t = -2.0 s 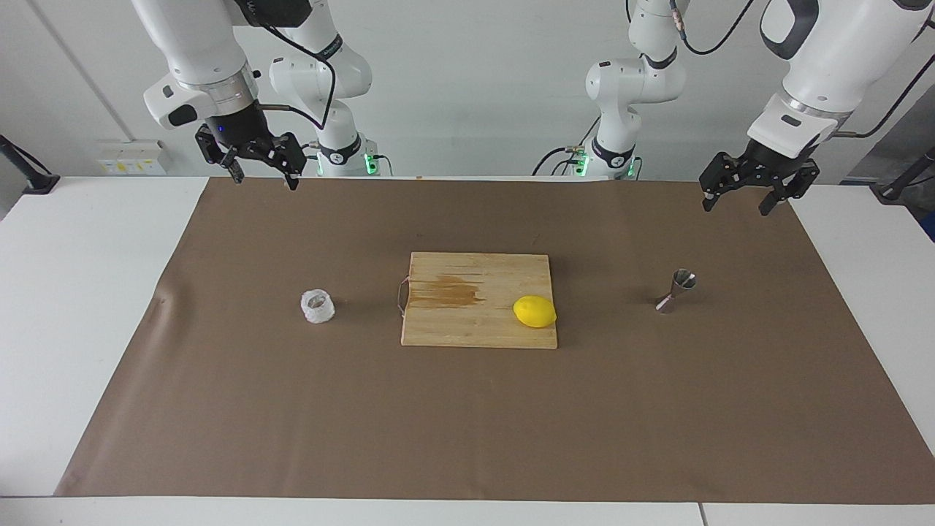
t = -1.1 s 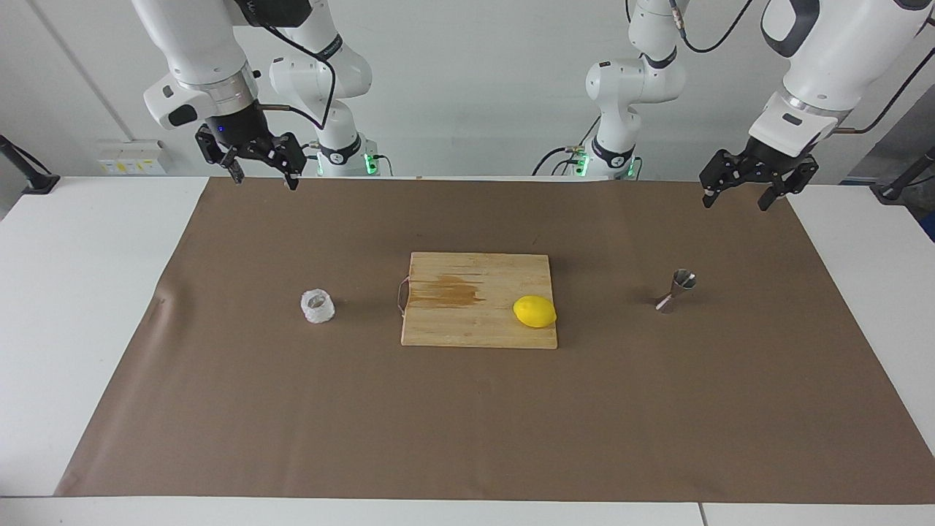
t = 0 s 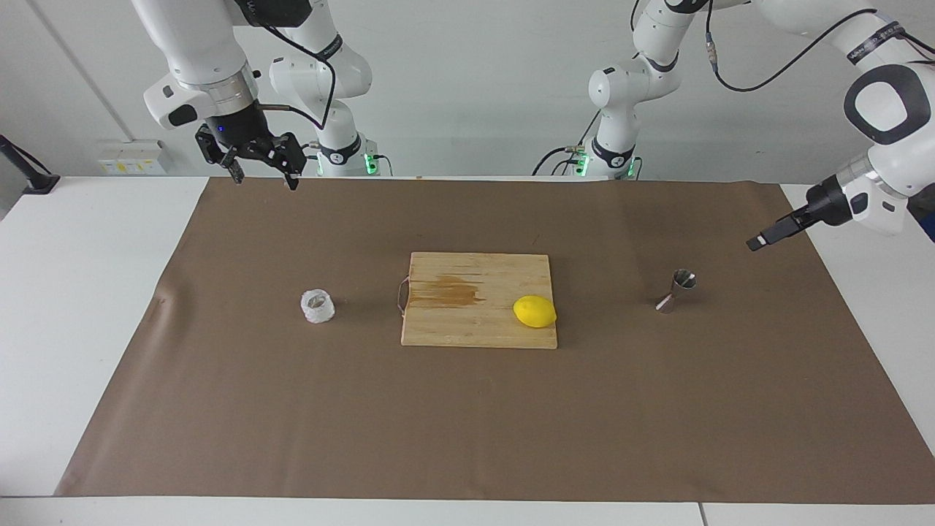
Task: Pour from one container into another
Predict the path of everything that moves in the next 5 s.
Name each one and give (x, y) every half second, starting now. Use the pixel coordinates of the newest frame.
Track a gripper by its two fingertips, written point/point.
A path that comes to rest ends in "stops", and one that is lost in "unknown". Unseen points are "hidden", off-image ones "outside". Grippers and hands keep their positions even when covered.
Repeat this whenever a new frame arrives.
robot's left gripper: (753, 244)/(777, 232) (760, 278)/(774, 262) (756, 299)/(750, 277) (735, 303)/(718, 273) (723, 304)/(703, 272) (719, 306)/(697, 274) (699, 308)/(680, 276) (686, 307)/(670, 274) stops

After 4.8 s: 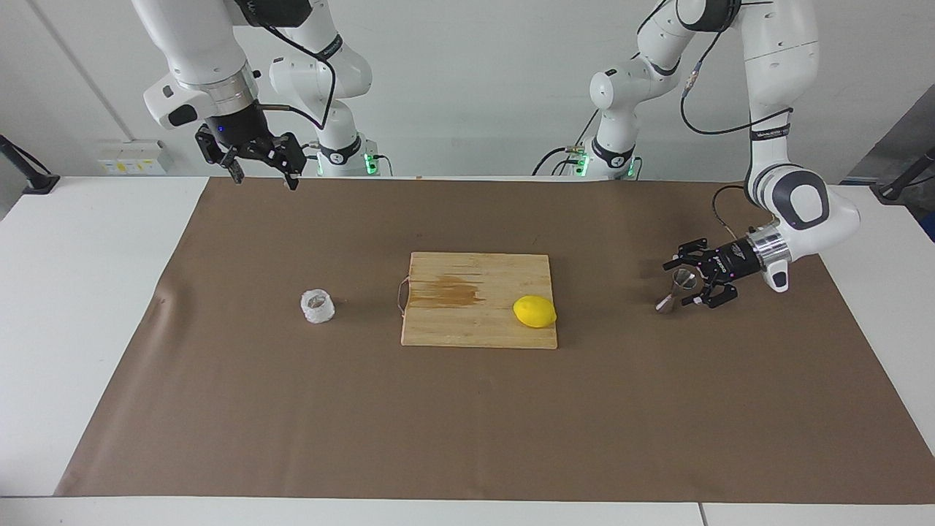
metal jigger: (675, 291) (675, 291) (675, 291) (682, 285) (688, 283) (681, 281) (645, 274) (564, 272) (492, 260) (475, 260) (464, 262)
robot's left gripper: (684, 304)/(667, 271) (681, 302)/(666, 273) (677, 300)/(665, 277) (669, 291)/(667, 287) (678, 293)/(676, 289) (668, 292)/(666, 288) (628, 284)/(626, 280) (547, 284)/(545, 280) (473, 275)/(470, 271) (453, 271)/(451, 268) (450, 275)/(448, 272)

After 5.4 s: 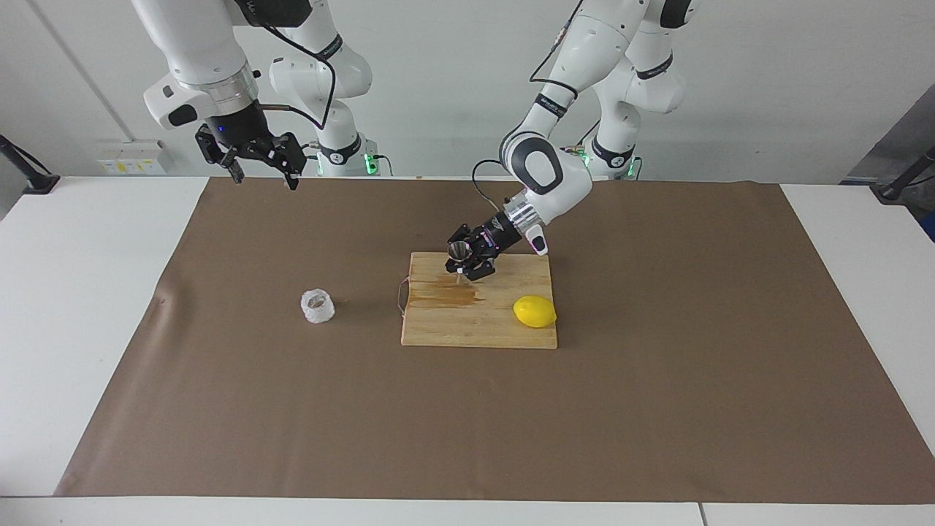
robot's left gripper: (446, 275)/(444, 272) (446, 276)/(444, 273) (446, 278)/(444, 274) (450, 283)/(442, 268) (449, 282)/(443, 271) (454, 286)/(443, 267) (466, 292)/(449, 263) (469, 285)/(456, 259) (481, 278)/(469, 253) (502, 280)/(491, 254) (546, 275)/(542, 246)

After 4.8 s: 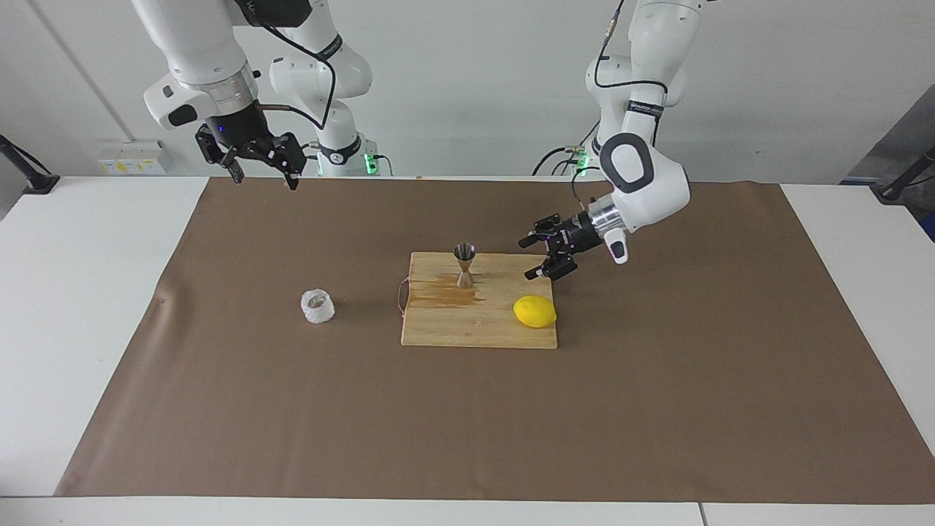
robot's left gripper: (529, 277)/(523, 248) (586, 272)/(586, 244) (621, 277)/(628, 252) (663, 279)/(681, 259) (697, 276)/(726, 262) (698, 259)/(738, 253) (716, 228)/(763, 227) (721, 188)/(773, 189) stops
robot's right gripper: (242, 179)/(293, 185) (242, 179)/(293, 185) (242, 179)/(293, 185) (242, 179)/(293, 185) (235, 184)/(287, 186) (247, 217)/(297, 201) (250, 253)/(288, 223) (266, 295)/(291, 260) (286, 314)/(302, 279) (304, 324)/(316, 290) (311, 330)/(322, 296)

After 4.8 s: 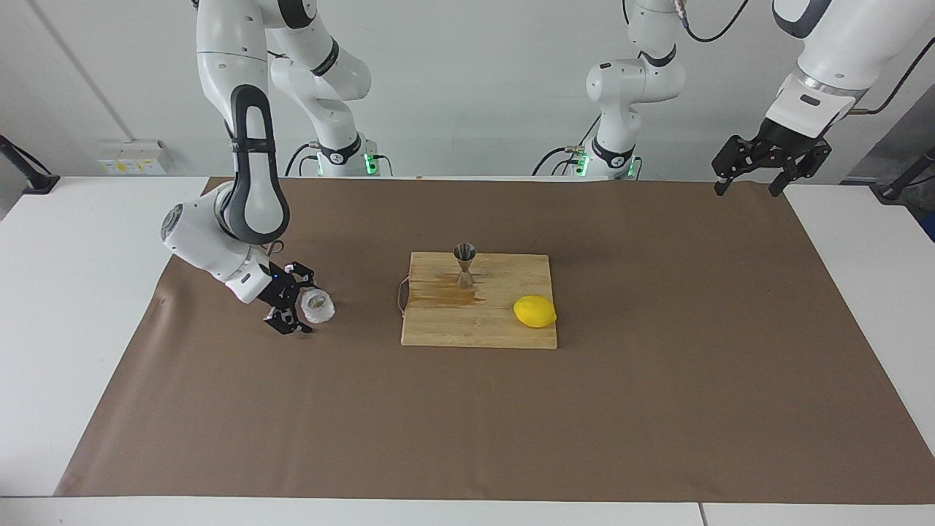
small clear cup: (317, 305) (317, 305) (317, 305) (319, 307) (326, 304) (347, 298) (377, 286) (403, 276) (423, 268) (437, 262) (442, 258)
robot's right gripper: (310, 330)/(322, 296) (313, 330)/(324, 296) (318, 326)/(325, 301) (321, 323)/(327, 305) (325, 322)/(331, 304) (347, 316)/(353, 297) (380, 305)/(386, 285) (404, 294)/(409, 275) (422, 286)/(425, 267) (433, 280)/(436, 261) (434, 278)/(438, 260)

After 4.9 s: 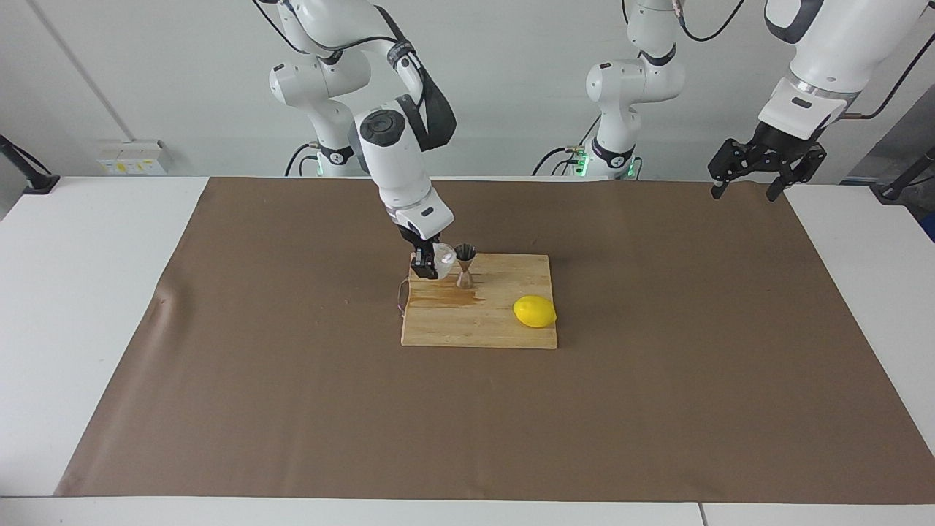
robot's right gripper: (434, 278)/(437, 260) (440, 275)/(443, 258) (442, 272)/(445, 257) (438, 269)/(441, 255) (439, 263)/(441, 250) (437, 262)/(439, 249) (435, 258)/(437, 246) (436, 257)/(437, 246) (434, 258)/(433, 248) (432, 260)/(430, 251) (441, 258)/(439, 249)

